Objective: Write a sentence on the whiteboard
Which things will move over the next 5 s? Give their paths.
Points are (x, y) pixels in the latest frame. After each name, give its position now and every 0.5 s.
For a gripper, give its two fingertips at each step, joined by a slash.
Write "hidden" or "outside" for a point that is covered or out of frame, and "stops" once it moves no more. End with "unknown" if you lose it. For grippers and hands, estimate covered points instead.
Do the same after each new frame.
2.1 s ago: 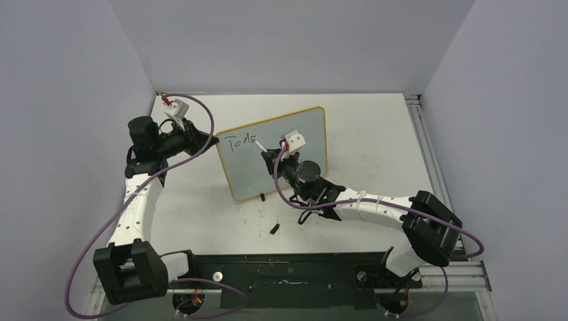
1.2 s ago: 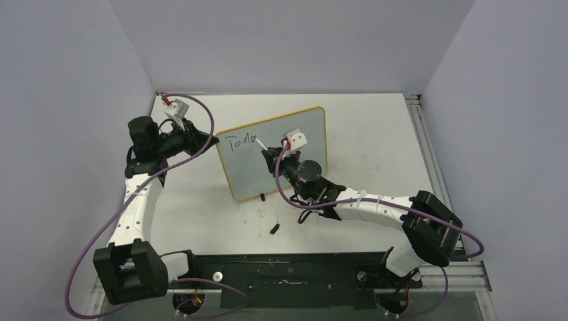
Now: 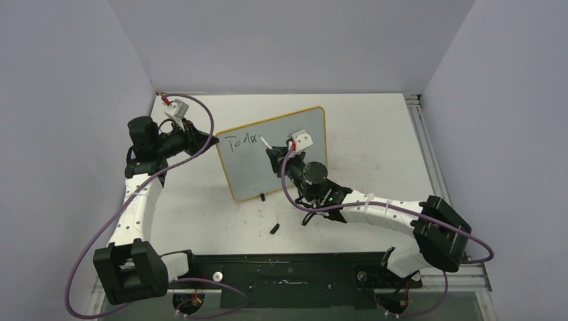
white marker pen: (269, 146) (268, 144) (269, 143) (271, 148) (272, 146) (274, 144) (273, 145) (267, 157) (265, 161) (270, 156) (279, 145)
robot's right gripper: (268, 149)/(272, 147) (268, 146)/(272, 144) (269, 145)/(273, 143) (271, 151)/(274, 149) (272, 149)/(276, 147) (274, 146)/(278, 144) (272, 148)/(276, 147) (265, 161)/(269, 159) (262, 164)/(266, 162) (268, 158)/(272, 155) (278, 149)/(282, 147)

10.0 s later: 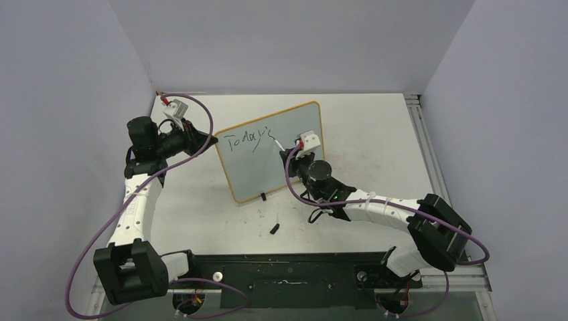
white marker pen: (282, 149) (279, 155) (283, 148) (294, 138) (298, 136) (297, 140) (296, 144) (293, 142) (295, 140) (298, 138) (297, 137)
robot's right gripper: (282, 151)/(286, 149) (277, 157)/(281, 155) (284, 149)/(288, 148) (299, 136)/(303, 135) (295, 132)/(299, 131) (293, 134)/(297, 133) (294, 150)/(298, 148) (292, 143)/(296, 142) (293, 142)/(297, 140) (297, 139)/(301, 138) (291, 142)/(295, 140)

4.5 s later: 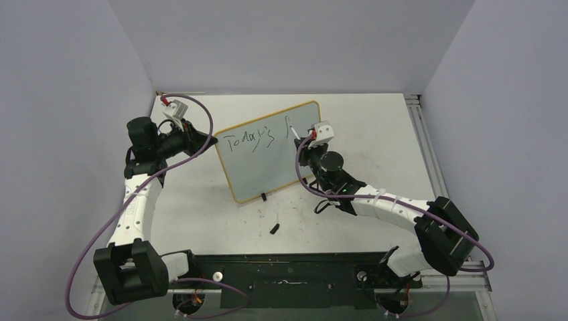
white marker pen: (298, 137) (297, 137) (297, 136) (299, 134) (300, 135) (300, 140) (302, 143) (304, 134) (305, 139) (309, 135) (308, 128)
robot's right gripper: (296, 139)/(301, 138) (291, 142)/(295, 141) (293, 140)/(297, 138) (299, 135)/(303, 134) (299, 137)/(303, 135) (299, 141)/(303, 140) (301, 145)/(305, 143) (303, 134)/(307, 133) (304, 140)/(308, 138) (307, 136)/(311, 135) (307, 126)/(311, 125)

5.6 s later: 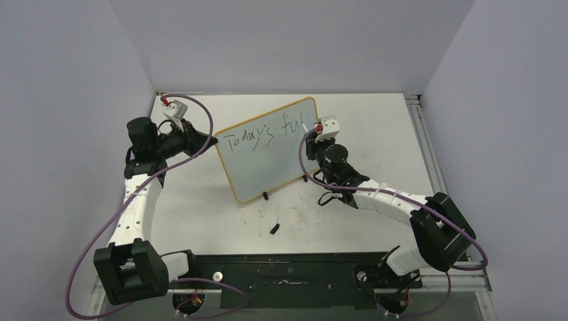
white marker pen: (308, 133) (311, 134) (311, 125) (311, 121) (312, 127) (315, 134) (321, 125) (300, 142) (271, 166) (259, 177) (255, 179)
robot's right gripper: (307, 135)/(311, 134) (311, 140)/(315, 139) (310, 122)/(314, 121) (310, 122)/(314, 121) (311, 132)/(315, 131) (313, 135)/(318, 134) (321, 125)/(326, 124) (297, 145)/(301, 143) (268, 172)/(271, 169) (255, 182)/(258, 179) (254, 181)/(257, 178)

